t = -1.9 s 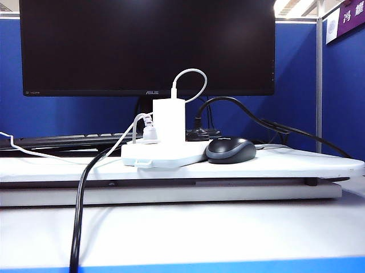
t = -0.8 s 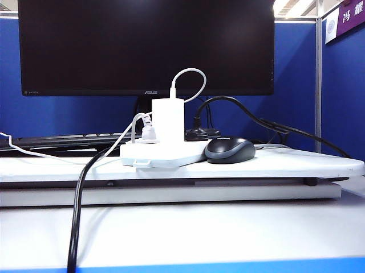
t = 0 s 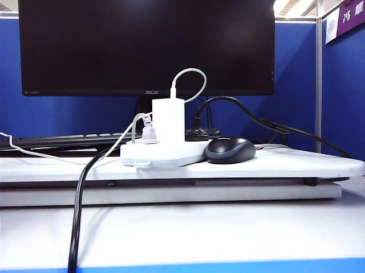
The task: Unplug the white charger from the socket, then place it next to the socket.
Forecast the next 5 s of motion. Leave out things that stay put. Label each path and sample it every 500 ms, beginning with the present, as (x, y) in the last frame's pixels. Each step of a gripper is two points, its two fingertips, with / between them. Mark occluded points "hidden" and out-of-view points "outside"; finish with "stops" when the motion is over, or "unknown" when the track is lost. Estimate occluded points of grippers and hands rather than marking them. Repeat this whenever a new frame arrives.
robot's left gripper: outside outside (95, 29)/(95, 29) (122, 56)/(122, 56) (133, 56)/(133, 56) (133, 71)/(133, 71) (139, 89)/(139, 89) (155, 110)/(155, 110) (167, 124)/(167, 124) (173, 142)/(173, 142) (174, 142)/(174, 142)
robot's right gripper: outside outside (228, 2)/(229, 3) (192, 29)/(199, 35) (184, 66)/(200, 78) (164, 92)/(181, 100) (161, 101)/(179, 106) (159, 107)/(176, 111) (162, 107)/(172, 109) stops

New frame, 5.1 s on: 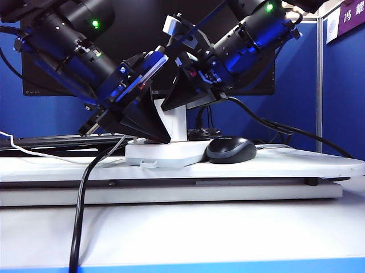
white charger: (171, 121) (172, 120) (174, 120) (176, 119) (179, 116) (173, 89) (175, 75) (172, 55) (148, 32) (137, 32) (128, 45)
robot's left gripper: (173, 142)/(173, 142) (173, 143)/(173, 143) (175, 144)/(175, 144) (176, 145)/(176, 145) (176, 144)/(176, 144) (176, 145)/(176, 145) (177, 143)/(177, 143) (164, 73)/(164, 73) (107, 25)/(107, 25) (88, 32)/(88, 32) (72, 52)/(72, 52)
robot's right gripper: (162, 106)/(172, 108) (164, 105)/(174, 108) (166, 102)/(177, 106) (167, 101)/(178, 105) (169, 98)/(180, 102) (164, 63)/(175, 68) (171, 64)/(183, 68) (169, 41)/(180, 46) (148, 9)/(159, 20) (135, 9)/(146, 21) (136, 26)/(147, 38)

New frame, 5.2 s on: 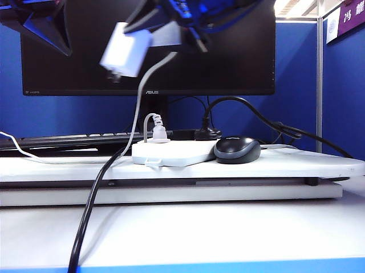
white charger: (125, 51) (109, 81) (105, 105) (99, 108) (98, 114) (101, 129) (102, 134) (100, 134) (97, 133) (107, 140) (107, 140)
robot's left gripper: (72, 52)/(72, 52) (64, 42)/(64, 42) (57, 30)/(57, 30) (57, 29)/(57, 29) (57, 29)/(57, 29) (57, 29)/(57, 29) (57, 29)/(57, 29) (57, 29)/(57, 29) (57, 29)/(57, 29) (57, 28)/(57, 28) (54, 21)/(54, 21)
robot's right gripper: (125, 29)/(137, 42) (103, 61)/(116, 72) (105, 85)/(118, 96) (98, 89)/(112, 99) (95, 96)/(109, 104) (98, 113)/(112, 121) (86, 105)/(115, 121) (89, 101)/(119, 117) (93, 82)/(123, 96) (110, 97)/(125, 103) (114, 115)/(115, 115)

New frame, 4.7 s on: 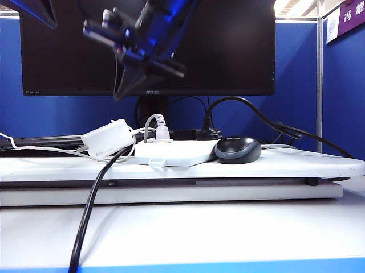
robot's left gripper: (55, 25)/(55, 25) (53, 19)/(53, 19) outside outside outside outside outside outside outside outside outside
robot's right gripper: (115, 97)/(116, 97) (114, 118)/(114, 118) (121, 56)/(122, 57) outside outside outside (288, 115)/(289, 115) (312, 181)/(313, 181) (315, 191)/(319, 190) (316, 176)/(320, 175) outside

